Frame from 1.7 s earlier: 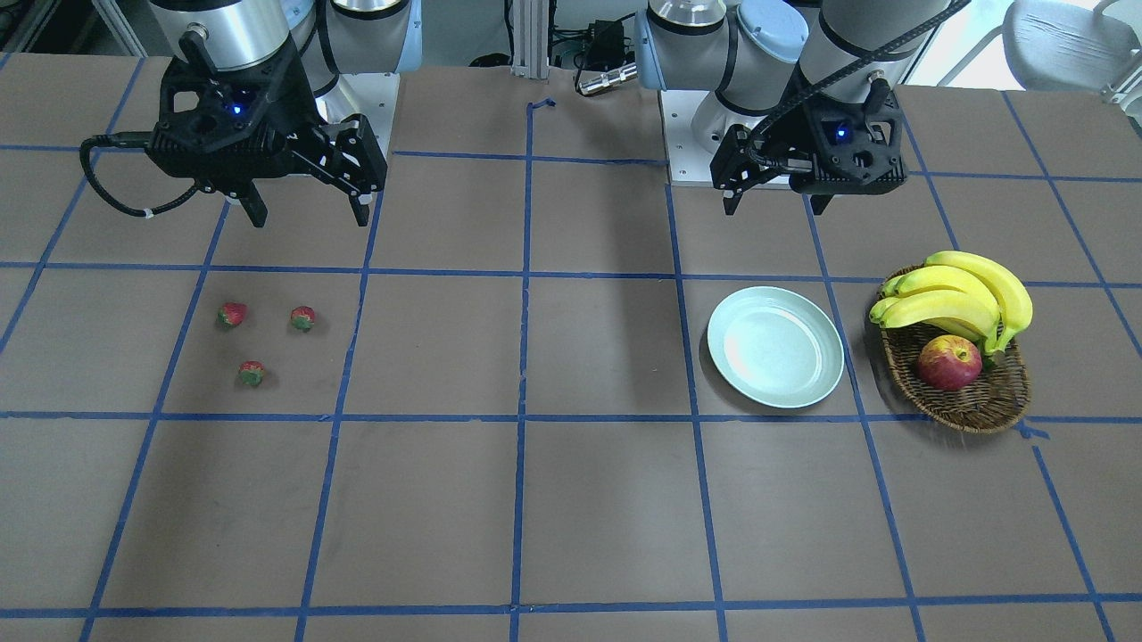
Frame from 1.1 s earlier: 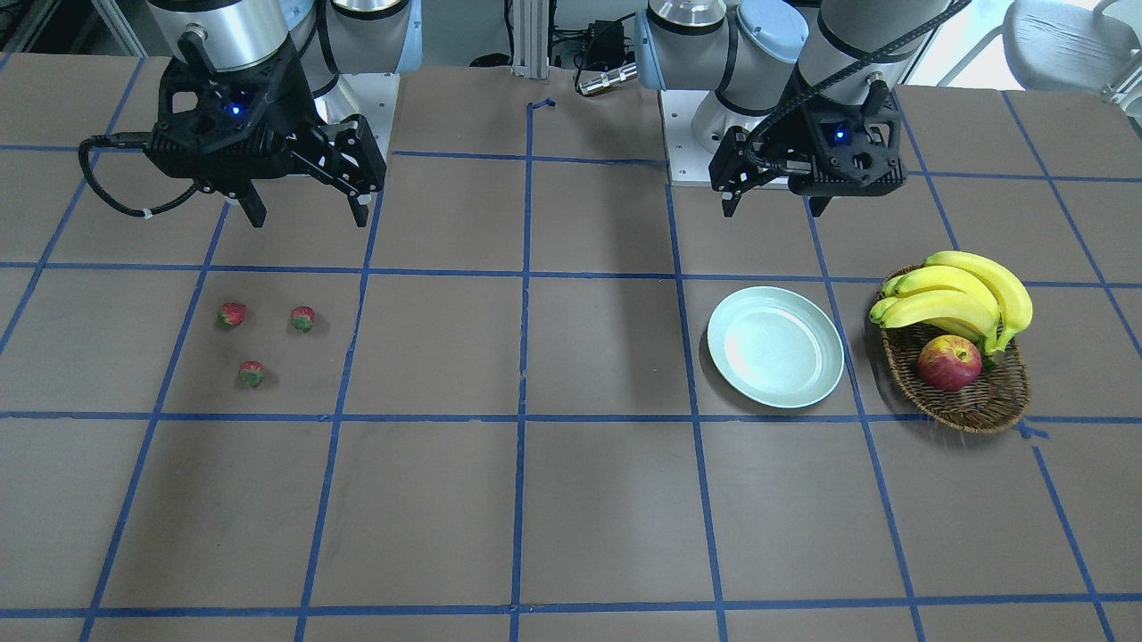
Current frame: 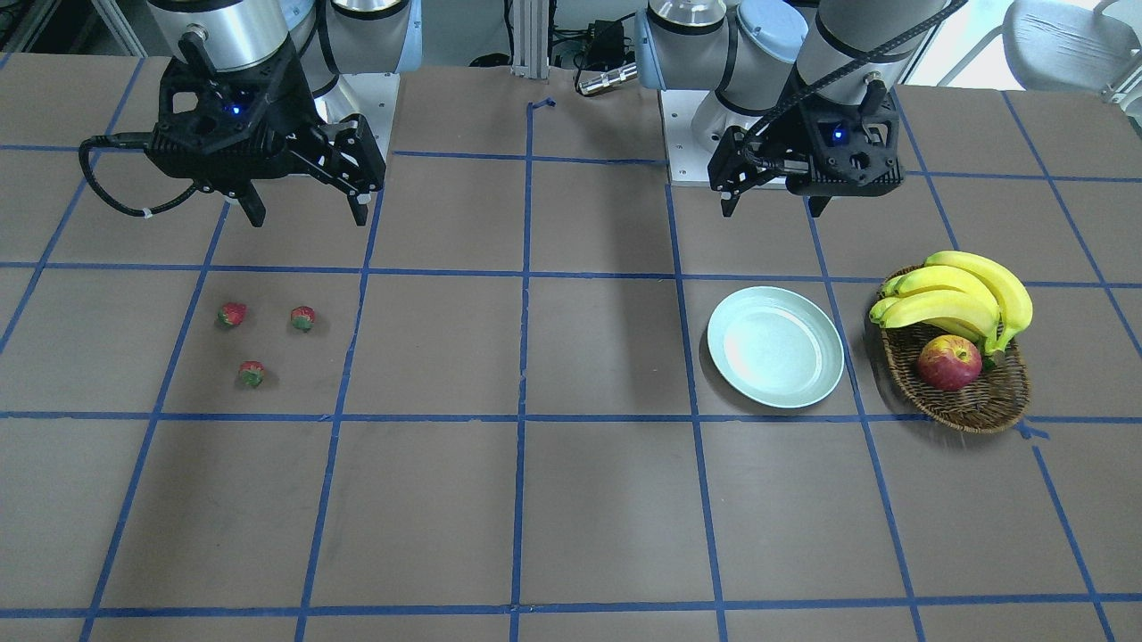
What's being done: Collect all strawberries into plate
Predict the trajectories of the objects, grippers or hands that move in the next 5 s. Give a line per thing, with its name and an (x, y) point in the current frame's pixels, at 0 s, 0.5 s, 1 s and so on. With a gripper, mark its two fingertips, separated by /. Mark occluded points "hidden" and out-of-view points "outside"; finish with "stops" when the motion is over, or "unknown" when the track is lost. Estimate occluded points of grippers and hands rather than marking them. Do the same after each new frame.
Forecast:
small red strawberry: (252, 374) (252, 374) (252, 374) (252, 374) (252, 374) (252, 374) (252, 374) (266, 378) (288, 383) hidden hidden
robot's right gripper: (360, 220)/(266, 221) (358, 224)/(265, 224) (317, 270)/(231, 265) (270, 335)/(202, 328) (282, 370)/(229, 366) (285, 377)/(235, 376) (281, 376)/(233, 375) (263, 377)/(242, 377) (299, 387)/(276, 387) (416, 378)/(394, 379) (548, 382)/(527, 382)

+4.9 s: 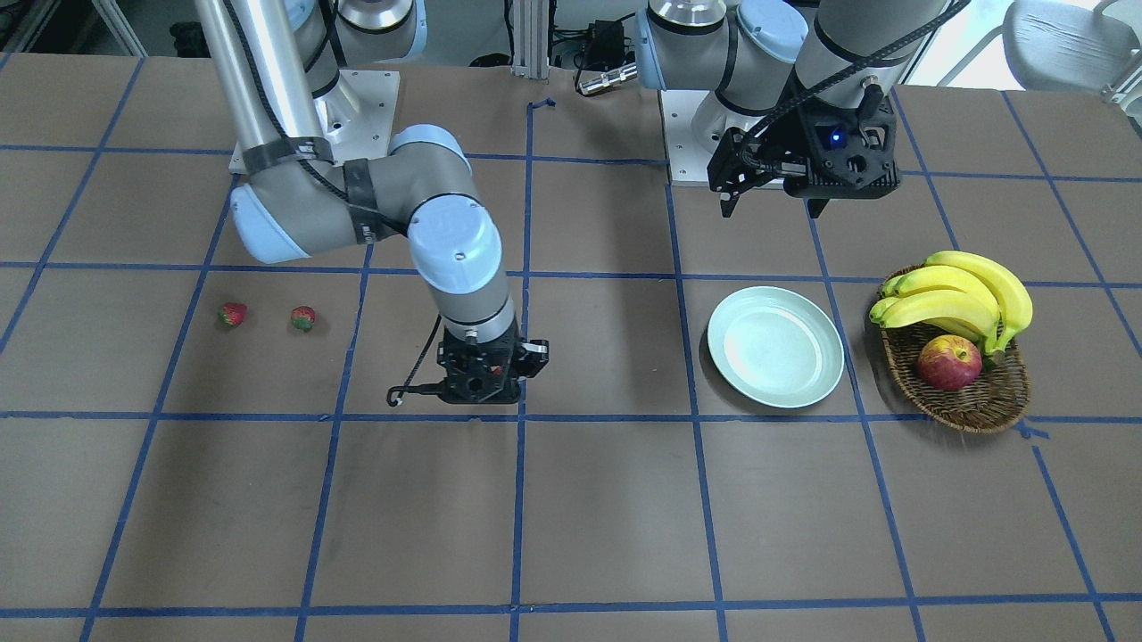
robot's right gripper: (510, 381)/(489, 381) (604, 376)/(583, 376) (611, 373)/(590, 372) (618, 374)/(575, 372) (543, 376)/(492, 371) (406, 371)/(356, 360) (346, 351)/(295, 349) (327, 339)/(281, 339) (327, 326)/(288, 325) (316, 323)/(294, 322) (337, 326)/(316, 326)

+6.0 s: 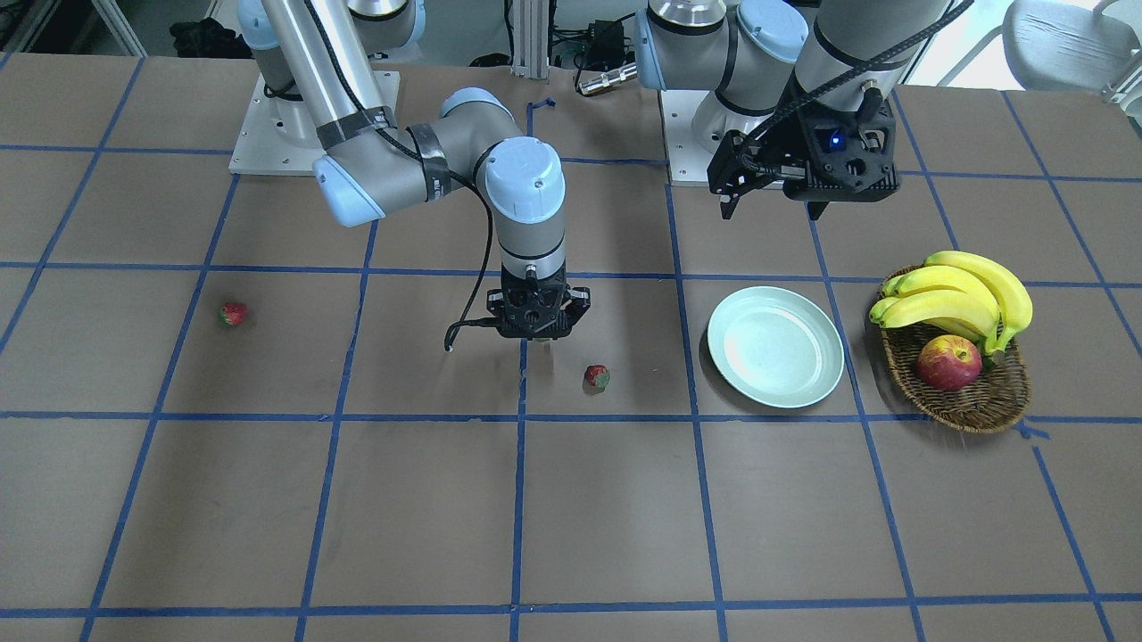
small red strawberry: (232, 316) (232, 316) (232, 316) (232, 316) (232, 316) (232, 316) (232, 316) (232, 316) (232, 316) (236, 319) (325, 319)
robot's right gripper: (551, 334)/(530, 334) (562, 328)/(541, 329) (573, 318)/(532, 321) (530, 318)/(469, 320) (409, 327)/(343, 324) (303, 327)/(235, 323) (245, 316)/(187, 306) (263, 310)/(216, 301) (256, 313)/(227, 307) (245, 314)/(228, 311) (313, 323)/(294, 323)

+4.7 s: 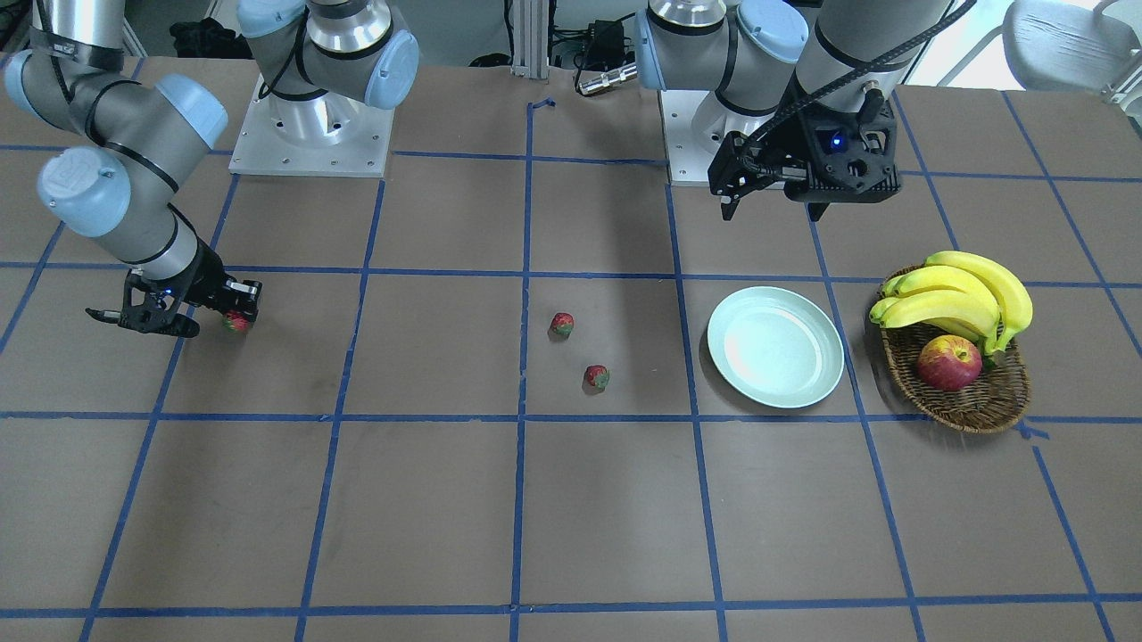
small red strawberry: (237, 321) (392, 318) (526, 314) (598, 310) hidden hidden hidden hidden hidden hidden hidden
robot's right gripper: (256, 317)/(238, 315) (388, 319)/(368, 322) (546, 305)/(527, 308) (612, 302)/(594, 305) (636, 311)/(618, 314) (645, 313)/(627, 316) (644, 310)/(627, 313) (641, 306)/(624, 311) (647, 302)/(614, 311) (658, 289)/(602, 305) (597, 278)/(532, 288)

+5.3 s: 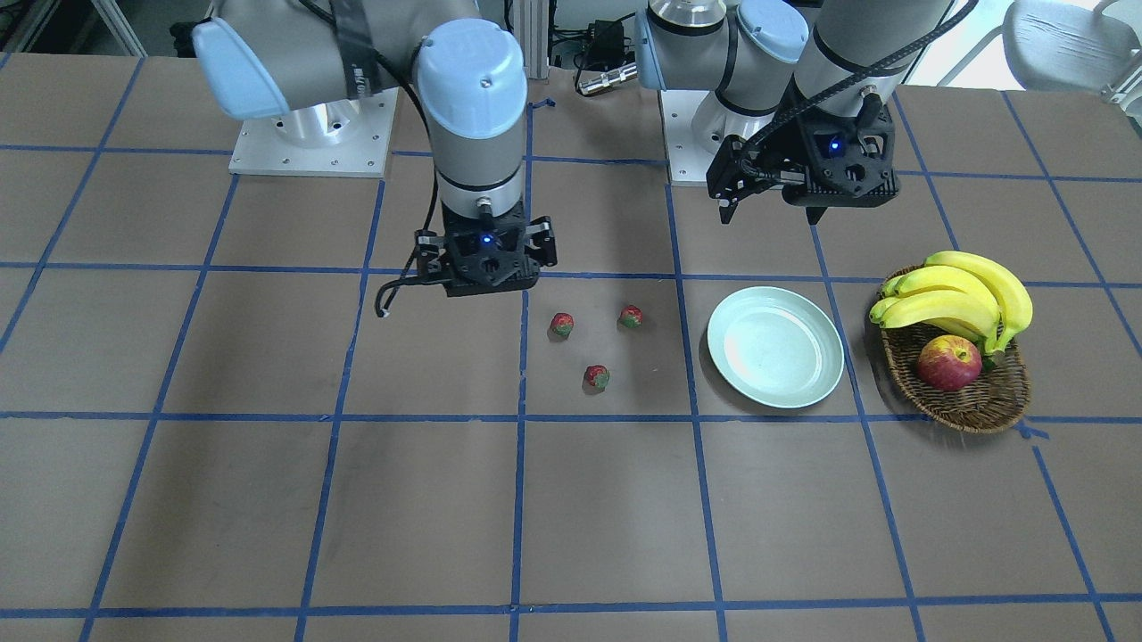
robot's left gripper: (806, 219)/(726, 219) (808, 226)/(729, 226) (794, 235)/(717, 239) (739, 253)/(667, 254) (695, 261)/(631, 259) (682, 277)/(622, 275) (673, 294)/(615, 292) (661, 304)/(610, 301) (643, 305)/(622, 304) (641, 312)/(631, 311) (687, 313)/(678, 313)
robot's right gripper: (532, 280)/(460, 289) (418, 279)/(335, 281) (386, 238)/(291, 240) (380, 210)/(285, 212) (381, 214)/(285, 216) (382, 221)/(286, 219) (388, 222)/(293, 224) (374, 222)/(279, 222) stops

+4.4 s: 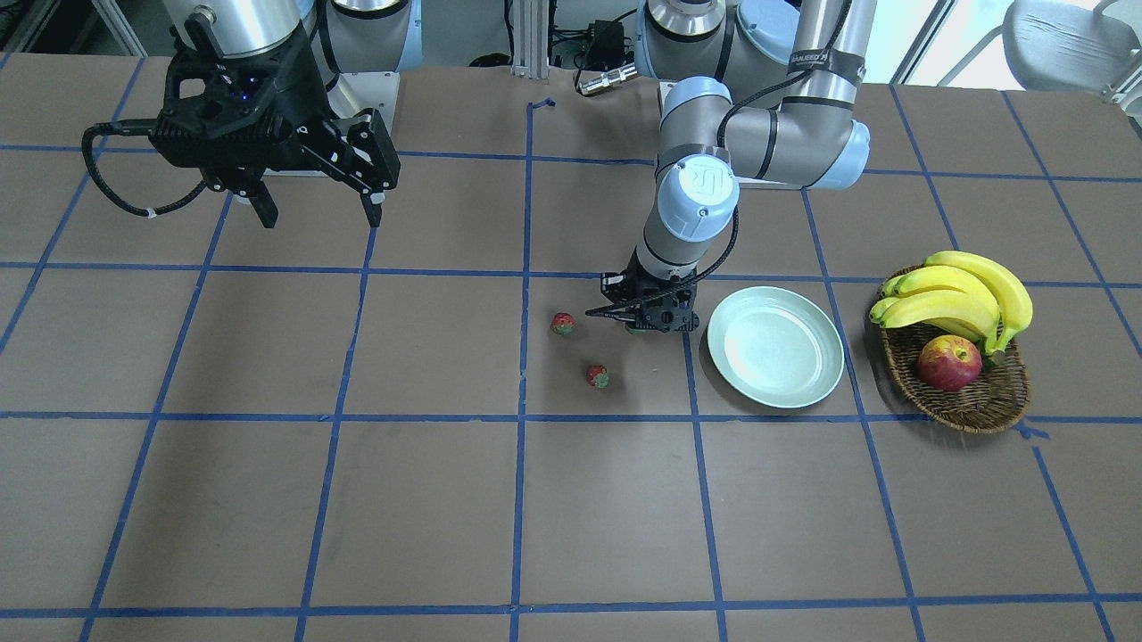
robot's left gripper: (640, 310)/(630, 310) (678, 312)/(667, 313) (756, 315)/(756, 315) (771, 314)/(771, 314) (770, 313)/(770, 313) (767, 319)/(766, 319) (767, 337)/(720, 344) (719, 374)/(663, 387) (690, 415)/(639, 434) (677, 436)/(630, 460) (666, 445)/(629, 466)

